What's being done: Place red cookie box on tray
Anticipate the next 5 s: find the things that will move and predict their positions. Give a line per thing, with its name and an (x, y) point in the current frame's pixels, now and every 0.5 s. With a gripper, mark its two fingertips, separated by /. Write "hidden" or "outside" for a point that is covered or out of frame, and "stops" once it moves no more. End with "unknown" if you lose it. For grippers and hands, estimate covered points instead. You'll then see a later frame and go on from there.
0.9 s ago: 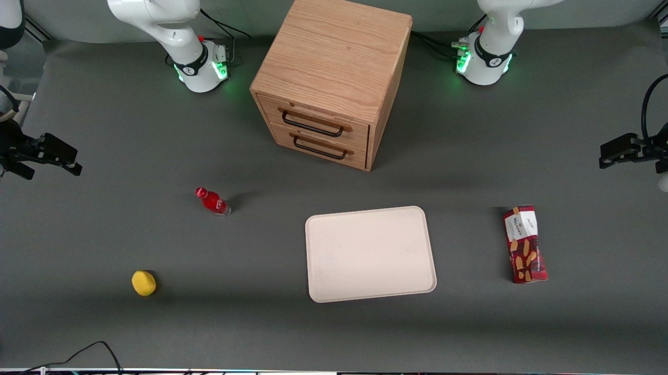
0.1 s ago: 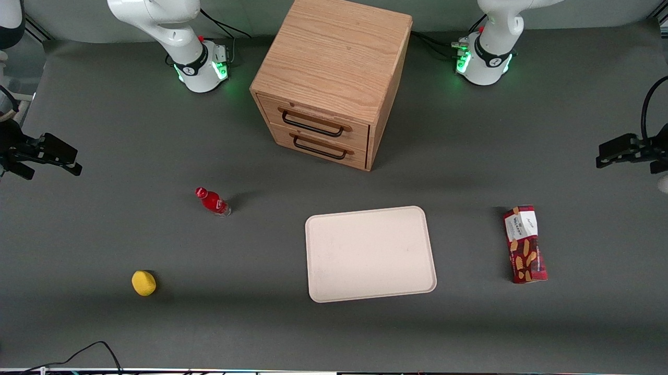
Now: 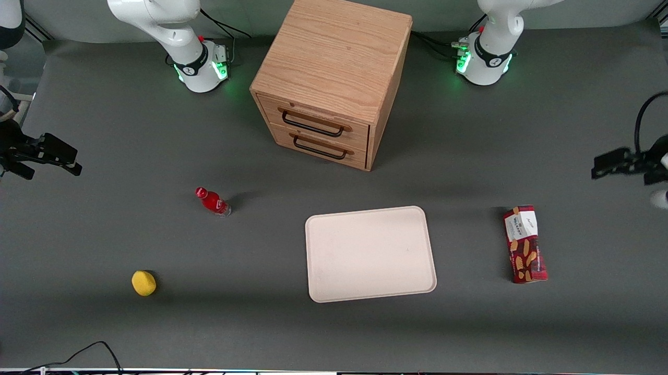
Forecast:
red cookie box: (525, 245) (525, 245) (525, 245) (525, 245) (526, 245) (520, 238) (477, 212) (448, 224) (419, 237) (404, 243) (404, 243)
gripper: (594, 175)/(642, 181) (553, 236)/(592, 242) (532, 260)/(566, 264) (521, 258)/(552, 261) (525, 258)/(533, 258) (528, 252)/(532, 253) (468, 221)/(472, 221) (415, 243)/(418, 242) (405, 254)/(408, 254) (403, 254)/(408, 254) (400, 255)/(429, 253)

